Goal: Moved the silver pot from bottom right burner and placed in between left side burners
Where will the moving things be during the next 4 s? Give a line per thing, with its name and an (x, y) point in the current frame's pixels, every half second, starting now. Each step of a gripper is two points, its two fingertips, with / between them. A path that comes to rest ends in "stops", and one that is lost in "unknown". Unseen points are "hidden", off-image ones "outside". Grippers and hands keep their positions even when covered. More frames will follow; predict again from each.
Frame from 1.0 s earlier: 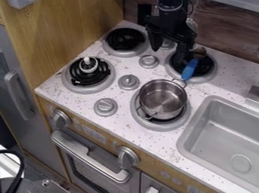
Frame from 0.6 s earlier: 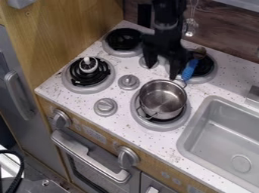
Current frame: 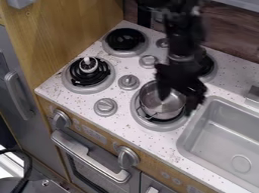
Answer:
silver pot: (163, 100) (162, 99) (161, 98) (161, 98) (160, 98) (155, 86) (136, 60) (132, 53) (122, 55)
black robot gripper: (162, 100)/(187, 115) (174, 113)/(196, 129) (171, 107)/(193, 122) (167, 109)/(188, 122) (168, 110)/(183, 120) (169, 92)/(175, 96) (151, 64)/(154, 66) (147, 56)/(150, 58) (137, 56)/(141, 58)

